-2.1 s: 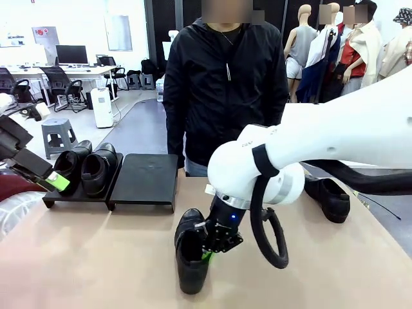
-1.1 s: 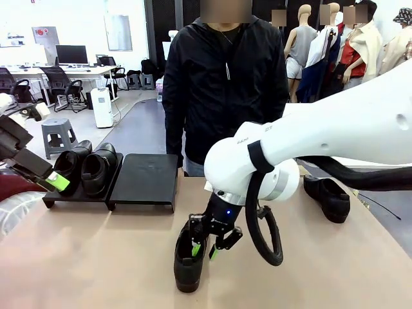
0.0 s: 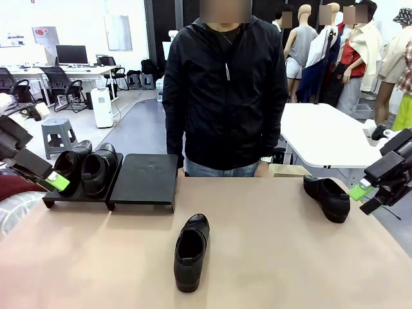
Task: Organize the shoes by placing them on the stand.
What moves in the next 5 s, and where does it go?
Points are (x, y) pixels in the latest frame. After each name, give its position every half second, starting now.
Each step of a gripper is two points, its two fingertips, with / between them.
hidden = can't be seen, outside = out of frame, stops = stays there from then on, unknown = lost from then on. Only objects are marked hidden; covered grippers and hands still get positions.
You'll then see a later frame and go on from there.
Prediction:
robot's left gripper: (64, 186)/(55, 187) (64, 186)/(56, 187) (64, 186)/(56, 187) (65, 187)/(56, 187) (198, 196)/(170, 192) (252, 199)/(217, 202) (245, 206)/(209, 206) (224, 235)/(188, 233) (226, 243)/(194, 242) (225, 247)/(193, 246) (217, 250)/(194, 247)

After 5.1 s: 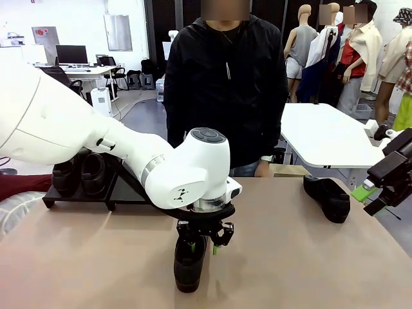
black leather shoe: (192, 252) (191, 252) (183, 239) (167, 220) (165, 225) (129, 175) (125, 165) (129, 165) (128, 168) (127, 171) (130, 172)
robot's left gripper: (216, 250)/(196, 248) (207, 248)/(204, 248) (200, 237)/(199, 237) (187, 214)/(185, 213) (183, 218)/(181, 218) (137, 160)/(136, 160) (131, 153)/(130, 153) (134, 155)/(133, 155) (139, 165)/(138, 164) (135, 166)/(134, 166) (142, 163)/(131, 162)

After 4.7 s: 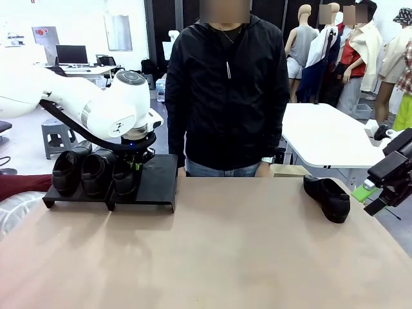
robot's left gripper: (137, 166)/(134, 166) (143, 158)/(127, 156) (153, 161)/(126, 155) (163, 179)/(138, 176) (85, 178)/(66, 183) (90, 176)/(71, 180) stops
robot's right gripper: (367, 213)/(355, 198) (367, 213)/(355, 198) (367, 214)/(355, 198) (367, 214)/(355, 198) (368, 214)/(356, 198) (368, 214)/(356, 198) (368, 214)/(356, 198) (367, 214)/(356, 198) (321, 187)/(294, 183) (329, 179)/(301, 177) (350, 176)/(323, 176)

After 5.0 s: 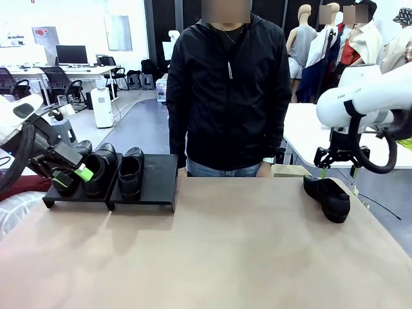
black leather shoe: (328, 198) (328, 198) (328, 198) (328, 198) (328, 198) (335, 193) (342, 189) (348, 184) (333, 197) (318, 210) (262, 226)
robot's right gripper: (350, 176)/(323, 176) (341, 180)/(315, 178) (336, 181)/(311, 180) (332, 190)/(308, 191) (330, 192)/(310, 192) (326, 197)/(318, 198) (323, 196)/(321, 196) (342, 183)/(340, 183) (354, 201)/(352, 201) (343, 205)/(342, 205) (247, 230)/(246, 230)

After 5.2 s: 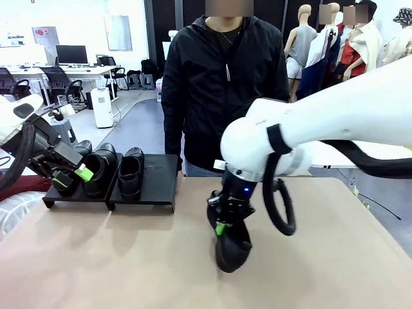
black leather shoe: (229, 234) (202, 238) (197, 242) stops
robot's left gripper: (89, 177)/(70, 182) (89, 177)/(70, 182) (89, 177)/(70, 182) (88, 177)/(70, 182) (88, 177)/(70, 182) (88, 177)/(70, 182) (88, 177)/(70, 182) (88, 177)/(70, 182) (95, 176)/(76, 179) (125, 181)/(100, 185) (125, 181)/(100, 185)
robot's right gripper: (222, 234)/(221, 233) (194, 235)/(192, 235) (199, 237)/(187, 234) (229, 215)/(204, 207) (334, 212)/(306, 200) (358, 204)/(336, 190) stops

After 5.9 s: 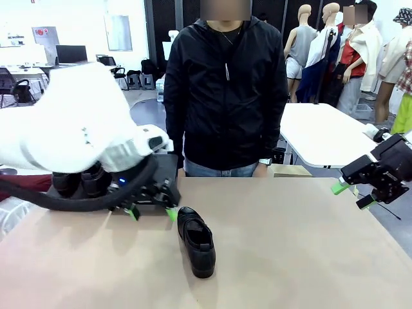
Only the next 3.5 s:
robot's left gripper: (171, 215)/(138, 215) (187, 221)/(152, 224) (187, 221)/(152, 224) (188, 221)/(153, 227) (193, 219)/(161, 225) (197, 233)/(167, 239) (195, 237)/(171, 242) (191, 238)/(181, 241)

